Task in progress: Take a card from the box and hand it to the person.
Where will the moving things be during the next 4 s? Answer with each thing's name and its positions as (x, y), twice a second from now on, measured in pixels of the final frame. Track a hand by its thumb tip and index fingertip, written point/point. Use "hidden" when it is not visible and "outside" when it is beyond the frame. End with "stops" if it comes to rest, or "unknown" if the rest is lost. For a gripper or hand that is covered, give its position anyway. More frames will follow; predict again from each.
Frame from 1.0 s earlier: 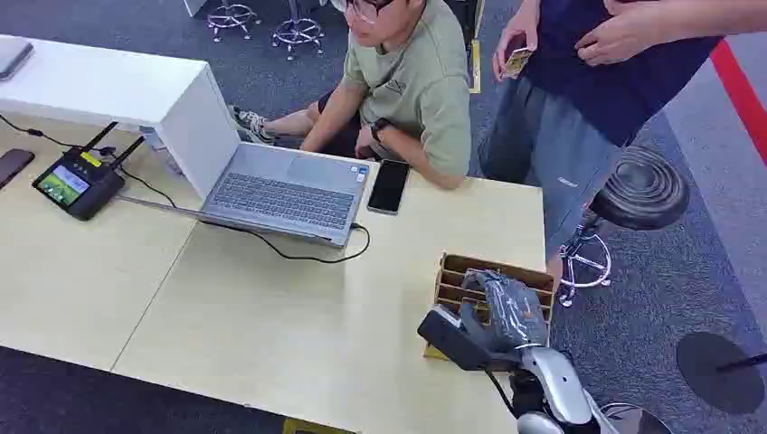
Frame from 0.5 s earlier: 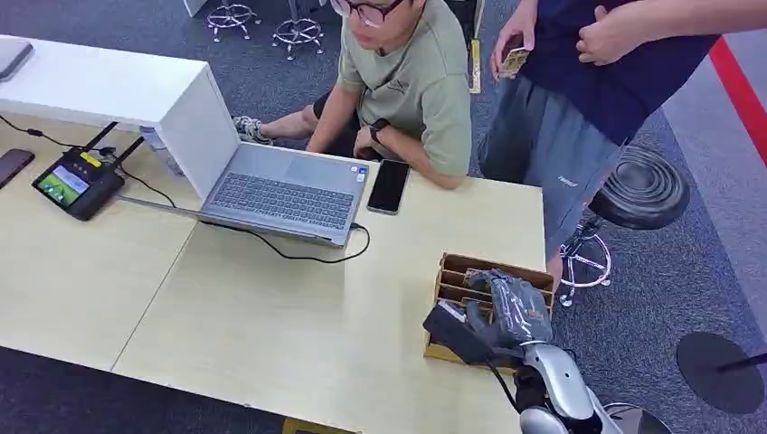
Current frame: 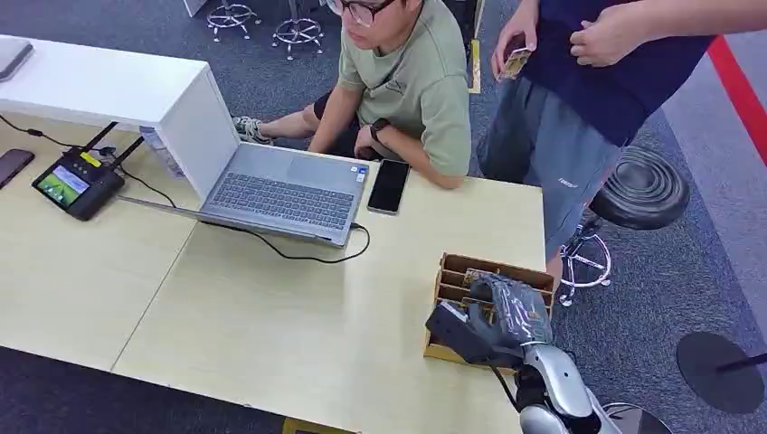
wooden divided box: (490, 313) (490, 313) (490, 313) (490, 312) (491, 311) (497, 308) (505, 303) stops
printed card: (478, 311) (478, 311) (478, 311) (478, 309) (479, 308) (485, 301) (504, 280) (529, 252) (554, 224)
small stack of cards: (515, 62) (578, 42) (567, 65) (558, 65) (566, 83) (581, 136) (595, 188) (589, 201) (583, 213)
five-fingered robot hand: (473, 307)/(472, 289) (477, 308)/(477, 296) (477, 311)/(478, 299) (478, 309)/(479, 299) (479, 308)/(480, 297) (489, 301)/(491, 289) (512, 288)/(520, 267) (534, 280)/(556, 236) (557, 272)/(592, 204)
standing person's left hand (as seen in image): (531, 48)/(497, 77) (591, 18)/(564, 50) (525, 7)/(513, 19) (537, 4)/(531, 12) (546, 22)/(542, 39) (551, 37)/(547, 58) (553, 44)/(549, 67) (561, 41)/(555, 66) (570, 38)/(561, 65)
standing person's right hand (as seen in image): (584, 23)/(570, 40) (568, 26)/(536, 58) (563, 60)/(549, 77) (554, 60)/(539, 76) (559, 78)/(549, 94) (564, 129)/(558, 146) (573, 180)/(564, 195) (564, 189)/(551, 202) (556, 198)/(538, 209)

